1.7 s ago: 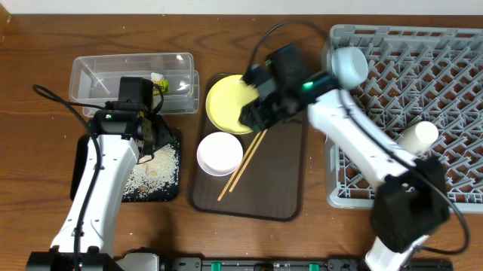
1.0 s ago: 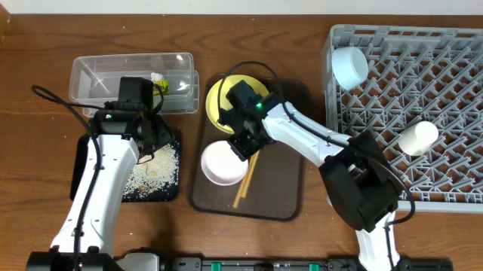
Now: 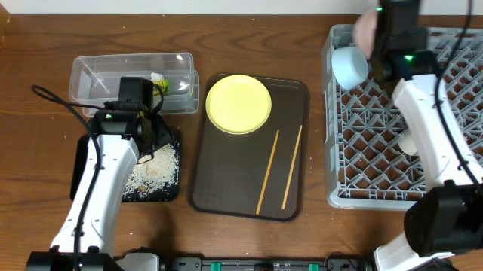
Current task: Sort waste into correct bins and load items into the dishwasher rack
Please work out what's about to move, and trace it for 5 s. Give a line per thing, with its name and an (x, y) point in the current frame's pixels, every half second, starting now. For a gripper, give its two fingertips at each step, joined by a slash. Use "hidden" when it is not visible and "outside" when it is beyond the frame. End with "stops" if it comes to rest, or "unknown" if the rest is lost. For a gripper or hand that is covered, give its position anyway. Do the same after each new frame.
pink bowl: (368, 33) (429, 50) hidden hidden hidden hidden (388, 80) stops
wooden chopstick: (292, 167) (290, 166) (289, 166) (289, 166) (289, 166) (289, 166) (289, 166) (289, 166) (290, 168) (297, 140) (323, 128)
robot's left gripper: (136, 151)/(160, 136) (136, 151)/(160, 136) (136, 151)/(160, 136) (136, 151)/(160, 136) (135, 152)/(161, 135) (134, 157)/(162, 140) (132, 168)/(162, 151) stops
robot's right gripper: (419, 33)/(419, 33) (451, 53)/(451, 53) (430, 59)/(430, 59) (399, 87)/(409, 86) (369, 69)/(403, 70) (293, 106)/(320, 103) (272, 170)/(295, 167) (278, 187)/(291, 188) (288, 184)/(288, 184) (291, 158)/(291, 158) (342, 133)/(342, 133)

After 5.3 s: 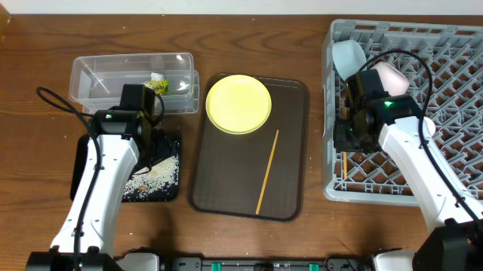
wooden chopstick: (267, 172) (267, 172) (269, 170) (275, 161) (281, 153) (327, 131) (344, 132) (345, 137) (344, 139) stops
yellow plate: (239, 104) (239, 104) (239, 104) (239, 104) (239, 104) (239, 104) (239, 104) (239, 104) (239, 104) (239, 104) (284, 105)
robot's right gripper: (341, 143)/(352, 144) (320, 117)/(337, 118) (261, 147)/(281, 143) (258, 177)/(271, 175) (275, 167)/(275, 167) (330, 122)/(330, 122) (347, 127)/(354, 127) (336, 113)/(351, 113) (271, 93)/(293, 90) (260, 109)/(276, 109) (274, 108)/(274, 108)

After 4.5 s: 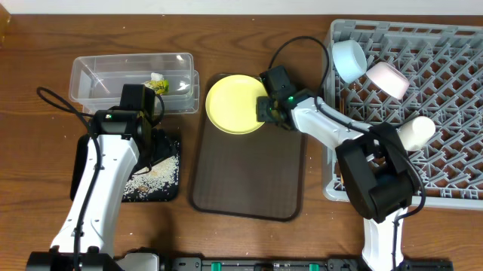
yellow plate: (239, 104) (287, 105) (335, 106) (383, 107) (377, 114) stops
robot's left gripper: (131, 171)/(162, 154) (131, 171)/(162, 154) (131, 171)/(162, 154) (131, 171)/(162, 154) (131, 171)/(162, 154) (131, 171)/(162, 154) (137, 167)/(170, 155) (143, 180)/(177, 170) (127, 183)/(164, 174) (124, 187)/(161, 177) (124, 187)/(161, 177)
robot's right gripper: (260, 110)/(274, 110) (276, 107)/(276, 107) (349, 82)/(349, 82) (434, 93)/(434, 93) (408, 100)/(408, 100) (386, 103)/(420, 107) (339, 112)/(380, 119) (348, 124)/(390, 131) (359, 163)/(403, 167) (359, 186)/(403, 190) (363, 182)/(407, 186)

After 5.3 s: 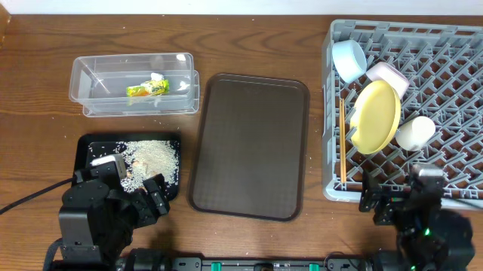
robot's left gripper: (124, 188)/(161, 177) (124, 188)/(161, 177) (124, 188)/(161, 177) (124, 188)/(161, 177) (124, 188)/(161, 177) (124, 188)/(161, 177) (121, 181)/(157, 171) (130, 159)/(162, 152) stops
robot's right gripper: (364, 171)/(409, 172) (361, 165)/(405, 165) (355, 155)/(399, 153) stops

